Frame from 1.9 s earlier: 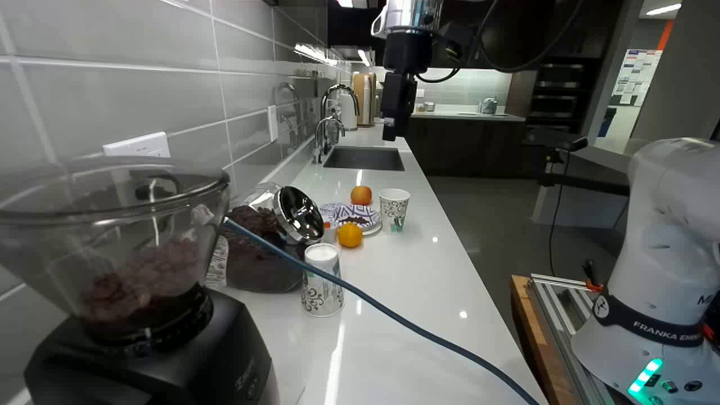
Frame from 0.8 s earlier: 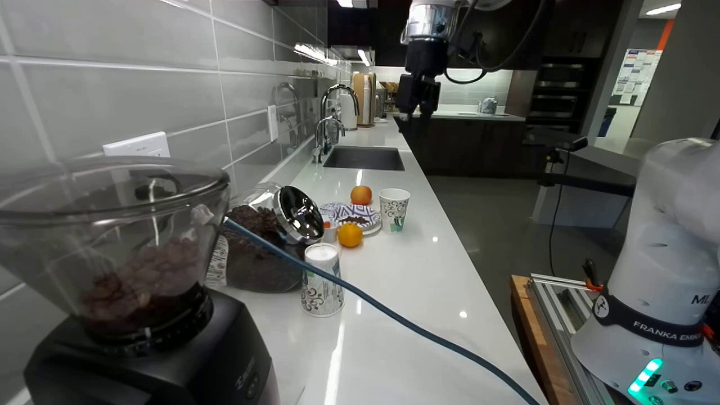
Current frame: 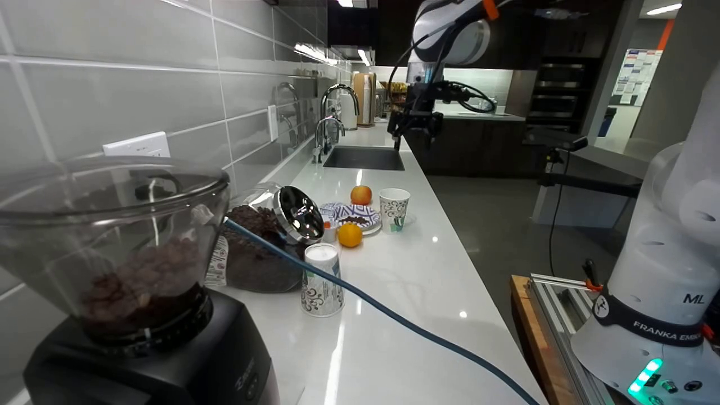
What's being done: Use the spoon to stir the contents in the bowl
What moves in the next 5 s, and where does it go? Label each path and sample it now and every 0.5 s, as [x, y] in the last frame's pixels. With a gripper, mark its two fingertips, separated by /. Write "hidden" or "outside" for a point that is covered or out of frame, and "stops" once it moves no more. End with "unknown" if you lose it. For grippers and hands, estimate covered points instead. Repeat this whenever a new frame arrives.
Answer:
gripper: [426, 150]/[398, 150] [418, 160]/[389, 161] [415, 172]/[387, 169] [416, 184]/[390, 179] [413, 189]/[389, 183] [407, 194]/[384, 186] [405, 204]/[383, 196] [399, 208]/[379, 200] [395, 211]/[376, 204] [388, 212]/[379, 209] [383, 206]/[380, 205]

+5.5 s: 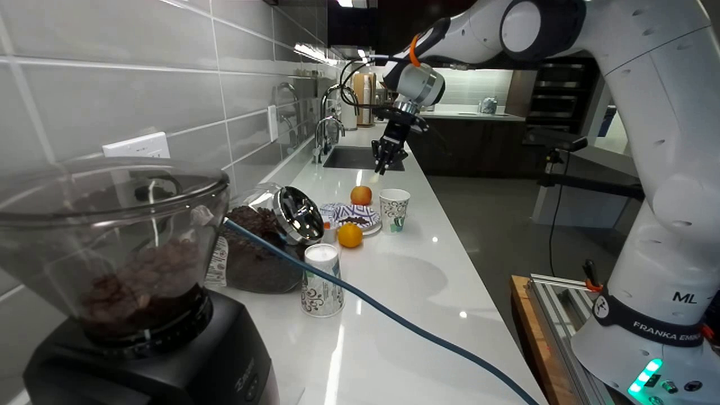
cream plastic spoon: [378, 174] [372, 178] [366, 180] [360, 184] [355, 191] [359, 198] [360, 204] [356, 207] [350, 209] [339, 210] [341, 214]
gripper: [382, 175]/[379, 174] [370, 175]/[366, 174] [372, 176]/[368, 174] [362, 178]/[357, 177] [358, 183]/[354, 182] [362, 192]/[358, 191] [364, 197]/[360, 196] [359, 199]/[355, 199] [353, 200]/[348, 200] [340, 205]/[336, 205] [338, 212]/[334, 211]

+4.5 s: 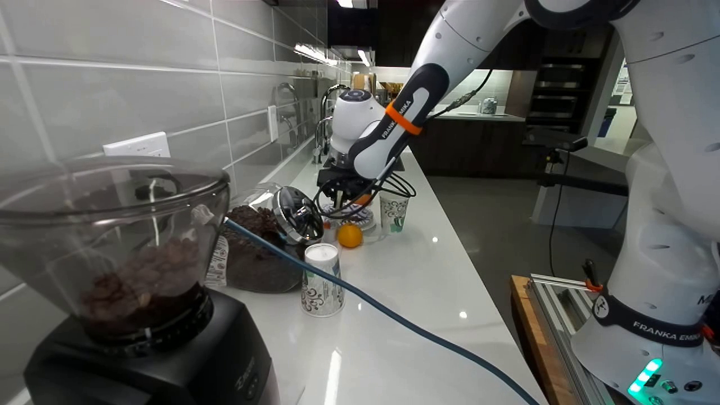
gripper: [339, 206]/[335, 205] [339, 212]/[334, 211] [356, 202]/[351, 202] [348, 197]/[344, 196] [334, 202]/[330, 201] [333, 205]/[329, 204] [342, 207]/[338, 207] [354, 197]/[350, 196] [341, 199]/[337, 199] [332, 204]/[328, 203] [345, 206]/[341, 205]

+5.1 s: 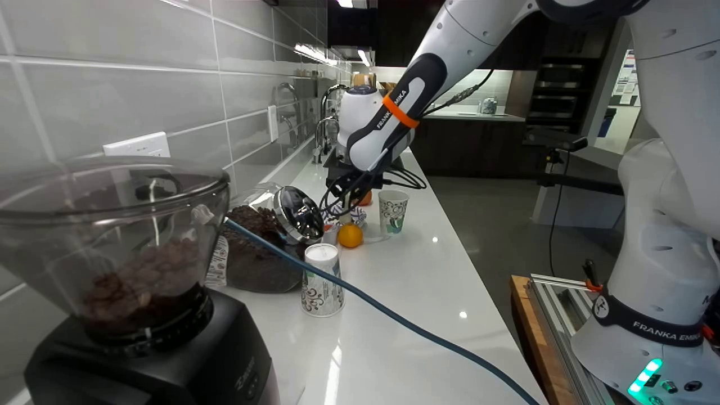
cream plastic spoon: [345, 213] [350, 204] [337, 204] [329, 210] [334, 212] [344, 211] [342, 209] [341, 206] [339, 201] [341, 197] [365, 214]
gripper: [348, 205]/[343, 205] [353, 194]/[348, 193] [339, 196]/[335, 195] [330, 203]/[326, 203] [336, 206]/[332, 206] [348, 200]/[344, 199] [339, 196]/[335, 196] [335, 205]/[330, 204] [345, 187]/[340, 186] [340, 188]/[336, 187] [364, 207]/[359, 207]

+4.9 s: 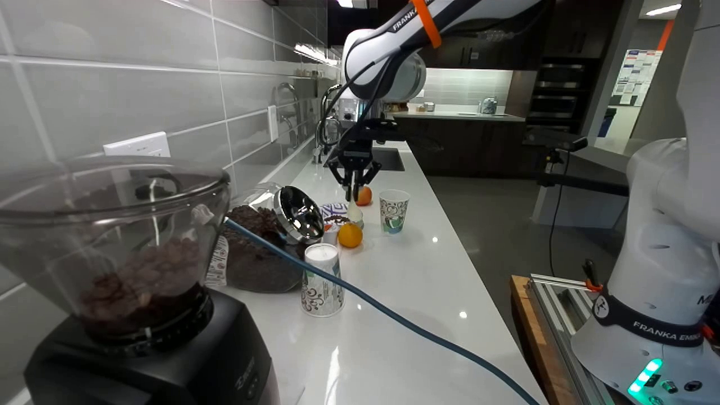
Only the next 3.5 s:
cream plastic spoon: [354, 208] [393, 230] [397, 247] [391, 255] [386, 255] stops
gripper: [355, 200]/[350, 200] [394, 224]/[388, 226] [397, 241]/[392, 242] [391, 247]/[386, 249] [387, 249]/[381, 250] [386, 234]/[364, 239] [379, 204]/[349, 212] [390, 158]/[365, 168]

